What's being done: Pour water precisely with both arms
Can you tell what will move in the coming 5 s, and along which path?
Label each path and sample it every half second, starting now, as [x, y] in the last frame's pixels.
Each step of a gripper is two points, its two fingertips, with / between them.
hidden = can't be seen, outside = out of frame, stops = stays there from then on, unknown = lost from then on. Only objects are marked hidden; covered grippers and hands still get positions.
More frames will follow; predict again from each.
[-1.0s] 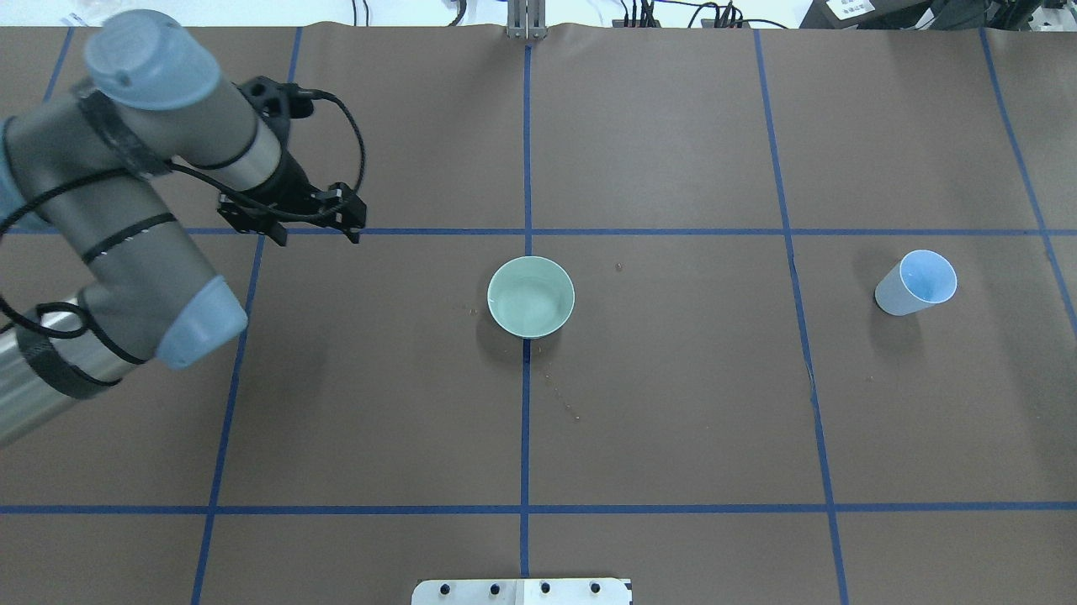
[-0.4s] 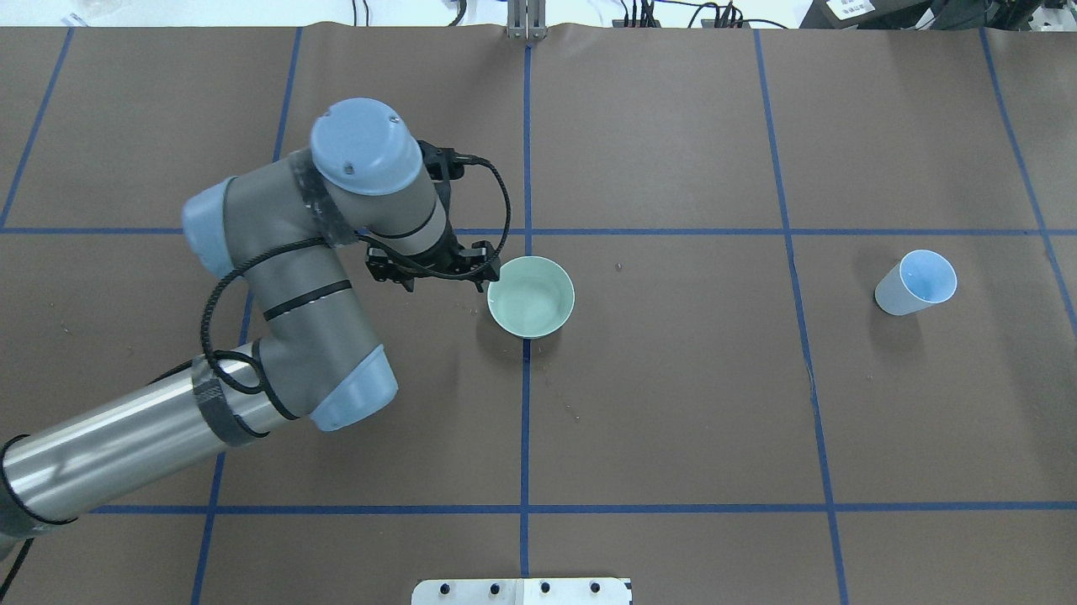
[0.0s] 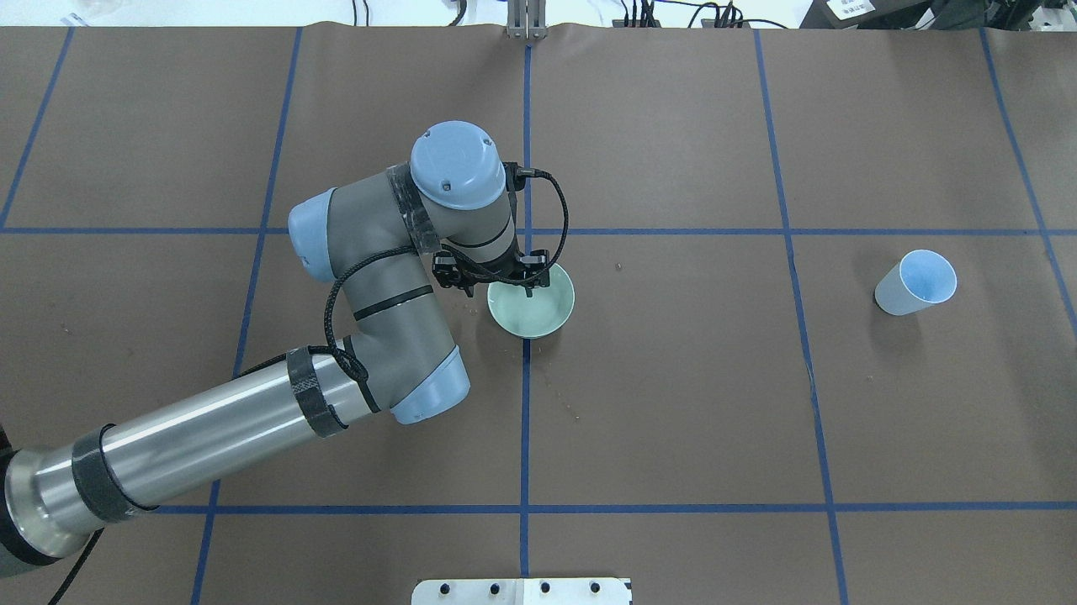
pale green bowl: [530, 297] [530, 297] [536, 291] [522, 282] [437, 271] [291, 274] [151, 279] [47, 291] [58, 282] [70, 273] [92, 279]
robot's left gripper: [474, 293]/[529, 293] [482, 294]/[519, 294] [498, 297]/[500, 297] [497, 282]/[499, 282] [402, 274]/[404, 274] [232, 274]/[233, 274] [84, 273]/[85, 273] [12, 285]/[13, 286] [16, 286]/[18, 286] [36, 271]/[38, 271] [59, 276]/[60, 276]

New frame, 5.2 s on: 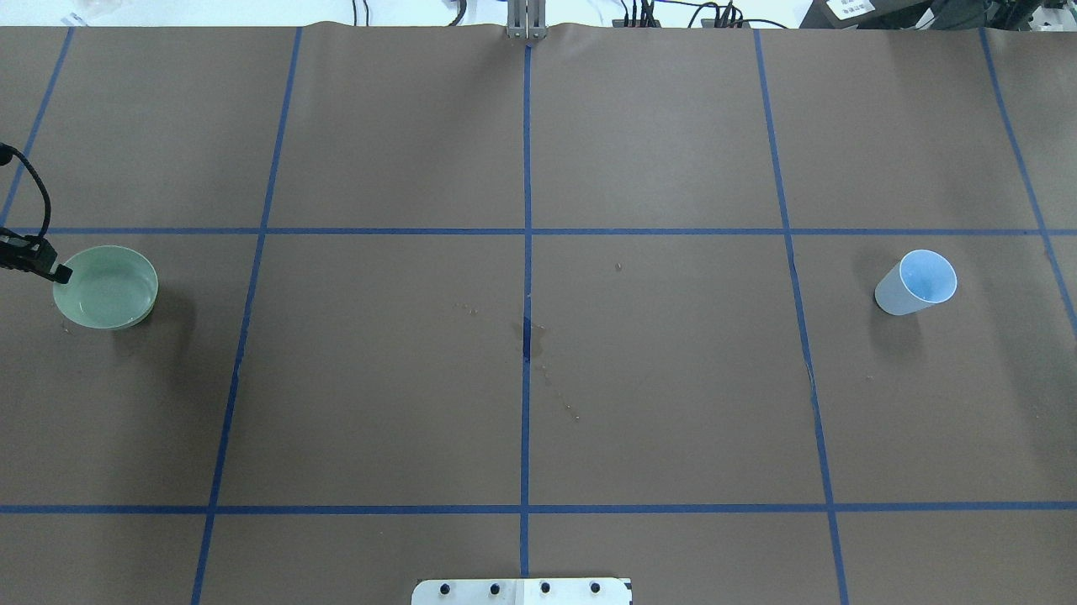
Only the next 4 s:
robot's left gripper: [71, 282]/[73, 282] [72, 286]/[89, 288] [49, 277]/[87, 281] outside outside outside outside outside outside

